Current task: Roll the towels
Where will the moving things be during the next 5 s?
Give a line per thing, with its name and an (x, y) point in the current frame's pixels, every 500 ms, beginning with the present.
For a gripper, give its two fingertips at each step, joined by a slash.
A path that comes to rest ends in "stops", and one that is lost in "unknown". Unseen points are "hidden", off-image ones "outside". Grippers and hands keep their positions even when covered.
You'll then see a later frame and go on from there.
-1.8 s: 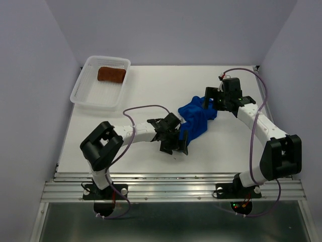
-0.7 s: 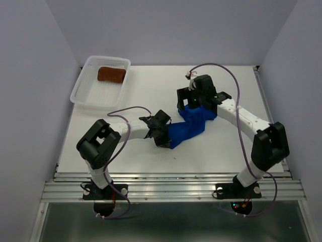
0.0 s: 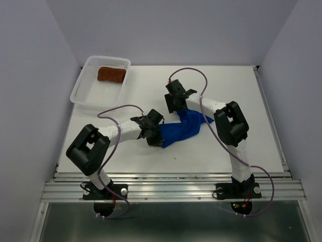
blue towel: (183, 126) (187, 118) (193, 105) (195, 108) (190, 122) (179, 133) stops
robot's left gripper: (162, 145)/(162, 145) (161, 145)/(161, 145) (154, 120)/(154, 120) (136, 89)/(136, 89) (135, 83)/(135, 83) (135, 106)/(135, 106) (137, 105)/(137, 105) (137, 105)/(137, 105) (137, 105)/(137, 105) (134, 106)/(134, 106) (133, 106)/(133, 106)
robot's right gripper: (173, 110)/(183, 107) (180, 108)/(180, 108) (216, 76)/(216, 76) (242, 81)/(242, 81) (237, 76)/(237, 76) (190, 105)/(202, 105) (208, 132)/(221, 136) (211, 141)/(220, 144) (215, 143)/(220, 145) (216, 142)/(222, 144) (217, 142)/(223, 144)

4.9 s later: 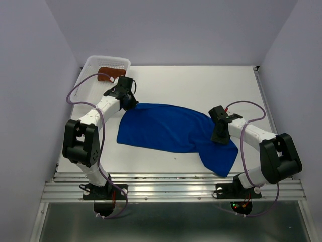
blue towel: (179, 133) (179, 133) (178, 133) (177, 133) (175, 131) (175, 127) (175, 128) (176, 129) (176, 129) (180, 125) (184, 120)
robot's left gripper: (134, 106)/(134, 106) (132, 107)/(132, 107) (130, 107)/(130, 107) (123, 108)/(123, 108) (121, 105)/(121, 105) (113, 96)/(113, 96) (116, 95)/(116, 95) (119, 98)/(119, 98) (119, 98)/(119, 98) (119, 98)/(119, 98) (118, 94)/(118, 94)
robot's right gripper: (216, 142)/(223, 144) (219, 141)/(222, 142) (221, 141)/(222, 141) (220, 139)/(221, 140) (229, 130)/(229, 130) (233, 126)/(234, 126) (216, 130)/(217, 130) (213, 131)/(218, 132) (215, 127)/(221, 129) (220, 130)/(221, 130) (237, 111)/(237, 111)

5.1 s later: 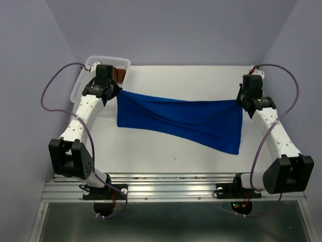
blue towel: (185, 119) (180, 93) (191, 122) (194, 110) (194, 107) (193, 111) (192, 112) stops
robot's left gripper: (116, 91)/(116, 91) (98, 83)/(98, 83) (112, 89)/(112, 89) (134, 91)/(134, 91) (135, 83)/(135, 83) (133, 97)/(133, 97) (130, 101)/(130, 101) (129, 107)/(129, 107) (125, 111)/(129, 109) (130, 109)/(138, 105) (125, 112)/(130, 108)
robot's right gripper: (244, 100)/(244, 100) (286, 89)/(286, 89) (281, 92)/(281, 92) (254, 97)/(254, 97) (253, 92)/(253, 92) (256, 107)/(256, 107) (256, 115)/(256, 115) (253, 124)/(254, 124) (250, 129)/(257, 131) (237, 112)/(254, 117) (231, 113)/(247, 118)

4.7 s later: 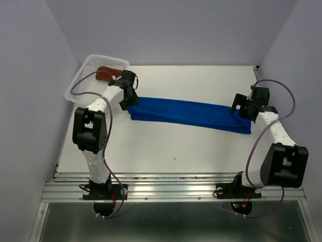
robot's left gripper: (128, 109)/(136, 105) (126, 112)/(131, 109) (131, 111)/(131, 111) (130, 108)/(130, 108) (129, 115)/(129, 115) (124, 115)/(132, 111) (135, 105)/(148, 98) (136, 107)/(149, 100) (138, 106)/(150, 100) (131, 116)/(145, 110) (128, 120)/(141, 113)
robot's right gripper: (232, 112)/(249, 117) (231, 113)/(247, 118) (232, 113)/(248, 118) (232, 114)/(249, 119) (232, 115)/(249, 120) (232, 117)/(248, 122) (227, 116)/(242, 122) (237, 116)/(250, 124) (241, 109)/(255, 116) (244, 113)/(259, 120) (248, 117)/(255, 120)

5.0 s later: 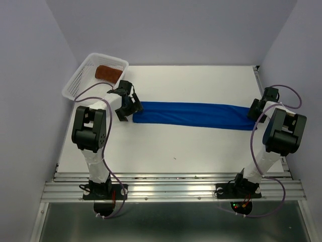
blue towel: (195, 115) (196, 114) (191, 113) (179, 112) (167, 112) (165, 112) (164, 113) (162, 115) stops
robot's left gripper: (128, 120)/(141, 113) (129, 117)/(141, 111) (142, 113)/(142, 113) (140, 114)/(140, 114) (137, 116)/(137, 116) (137, 116)/(137, 116) (137, 116)/(137, 116) (133, 117)/(134, 117) (124, 113)/(133, 108) (149, 111)/(158, 108) (139, 119)/(145, 116)
robot's right gripper: (248, 117)/(255, 120) (253, 118)/(254, 119) (238, 101)/(239, 101) (189, 97)/(190, 97) (157, 96)/(158, 96) (146, 98)/(147, 98) (142, 105)/(143, 105) (136, 107)/(144, 108) (152, 91)/(165, 94) (167, 99)/(180, 101) (172, 107)/(185, 110)

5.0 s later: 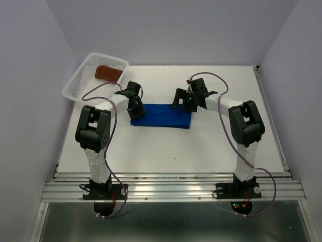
blue towel: (162, 116) (172, 118) (170, 116) (168, 114) (167, 113) (167, 116) (166, 115) (166, 113) stops
robot's left gripper: (138, 119)/(144, 116) (162, 101)/(167, 99) (167, 97)/(173, 95) (138, 81)/(154, 76) (128, 128)/(143, 123) (126, 130)/(141, 124) (129, 131)/(144, 125) (134, 133)/(149, 128) (141, 133)/(155, 129) (145, 133)/(158, 130) (151, 128)/(159, 125)
robot's right gripper: (172, 108)/(185, 110) (169, 136)/(183, 138) (156, 138)/(171, 134) (171, 139)/(180, 124) (174, 146)/(177, 134) (173, 141)/(173, 140) (171, 136)/(171, 135) (170, 126)/(170, 125) (170, 125)/(172, 120) (166, 123)/(171, 114) (167, 126)/(172, 116)

